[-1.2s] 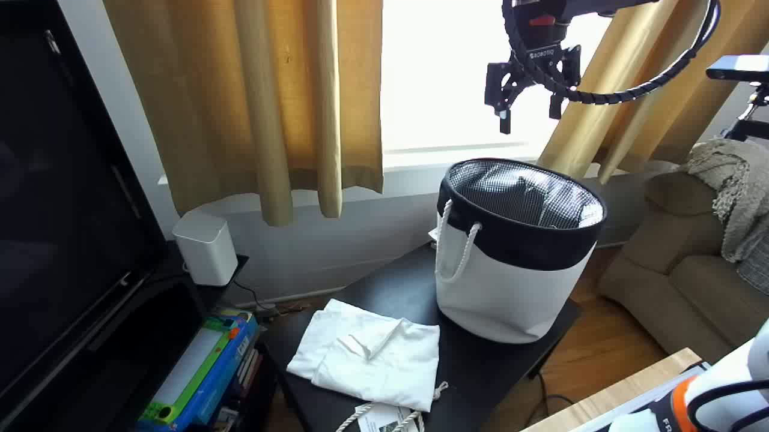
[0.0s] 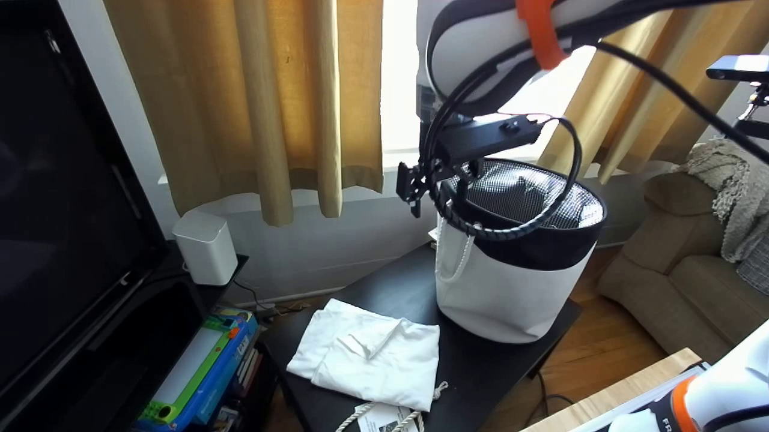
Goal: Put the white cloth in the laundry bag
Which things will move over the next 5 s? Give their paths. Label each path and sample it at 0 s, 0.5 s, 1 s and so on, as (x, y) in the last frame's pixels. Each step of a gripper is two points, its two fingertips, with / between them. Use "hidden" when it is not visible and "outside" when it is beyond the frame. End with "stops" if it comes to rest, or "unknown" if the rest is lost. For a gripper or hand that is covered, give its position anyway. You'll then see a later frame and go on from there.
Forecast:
gripper: (459, 201)/(418, 215) (432, 251)/(395, 260) (433, 247)/(396, 255) (444, 281)/(409, 289) (415, 315)/(382, 323) (409, 319)/(377, 326) (404, 331)/(372, 336) (396, 346)/(364, 349) (387, 348)/(358, 348) (377, 350)/(356, 350) (367, 346)/(362, 346)

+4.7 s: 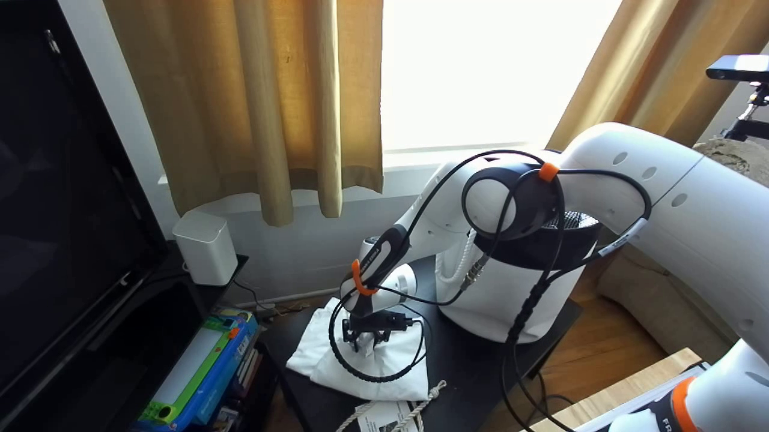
white cloth: (362, 353) (364, 344) (365, 322) (374, 278) (383, 251) (391, 228) (421, 176) (473, 131) hidden hidden hidden
gripper: (371, 350)/(357, 350) (368, 339)/(363, 339) (371, 304)/(365, 304) (380, 255)/(374, 255) (387, 245)/(381, 245) (393, 211)/(387, 211) (430, 150)/(423, 151) (483, 100)/(475, 100) (514, 108)/(501, 108) (532, 91)/(493, 94) (537, 59)/(485, 68)

